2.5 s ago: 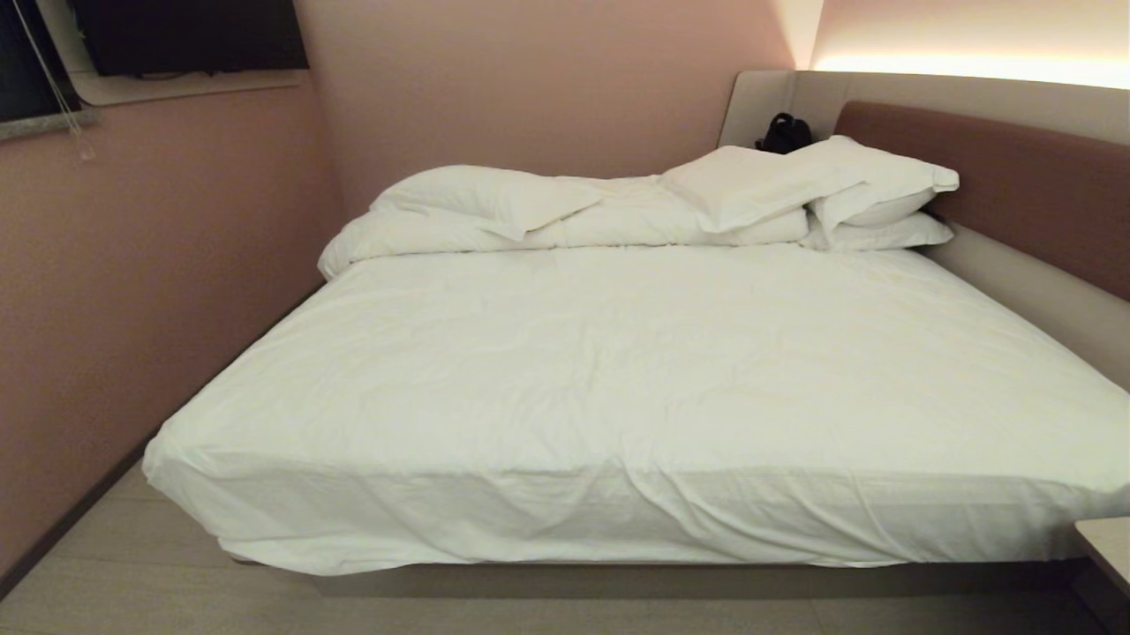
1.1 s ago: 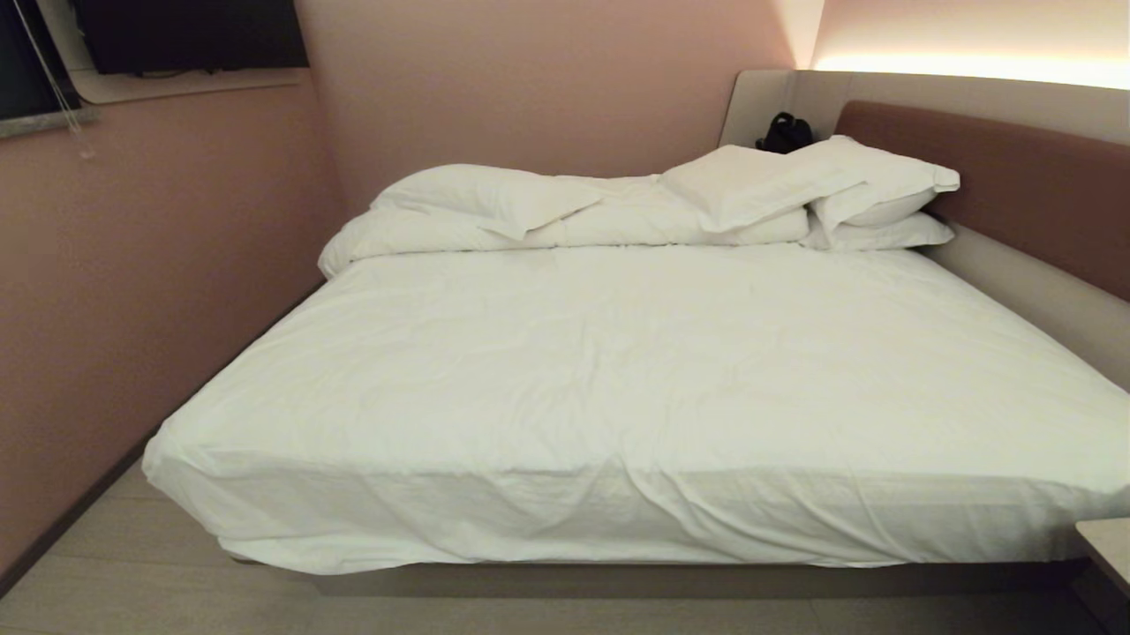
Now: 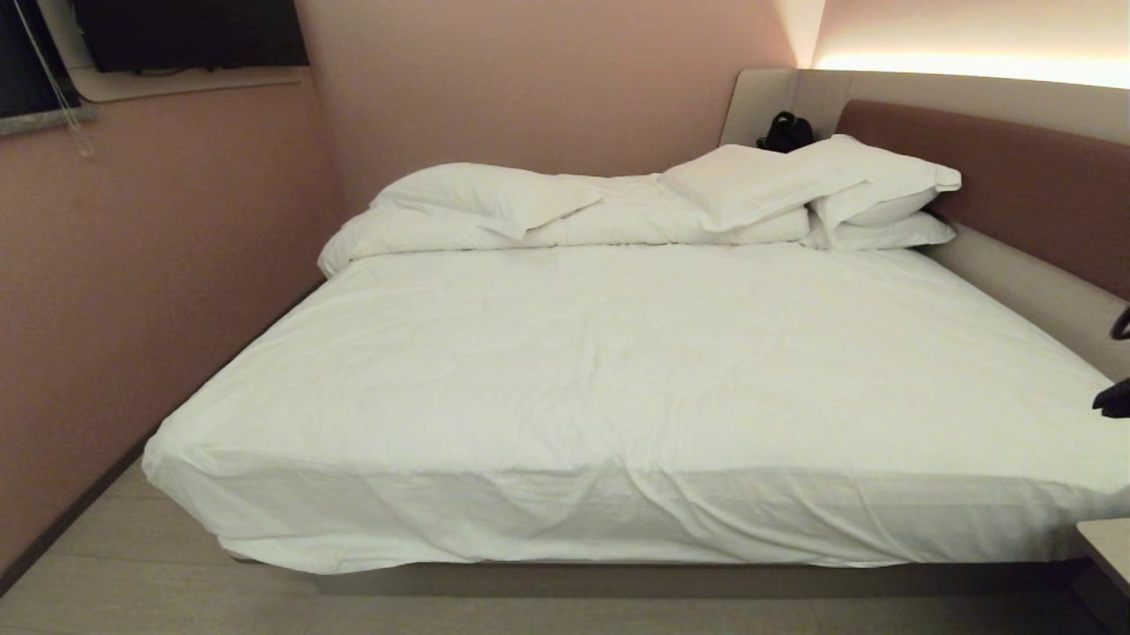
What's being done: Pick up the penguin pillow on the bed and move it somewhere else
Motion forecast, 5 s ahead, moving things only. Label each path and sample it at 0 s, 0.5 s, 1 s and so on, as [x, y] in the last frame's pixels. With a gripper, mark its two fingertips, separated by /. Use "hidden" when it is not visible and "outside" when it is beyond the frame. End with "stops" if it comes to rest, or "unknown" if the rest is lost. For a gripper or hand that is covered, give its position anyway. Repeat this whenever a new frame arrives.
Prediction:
robot's right gripper: [1101, 385]/[1101, 386] [1056, 411]/[1056, 411] outside outside outside outside outside outside outside outside outside

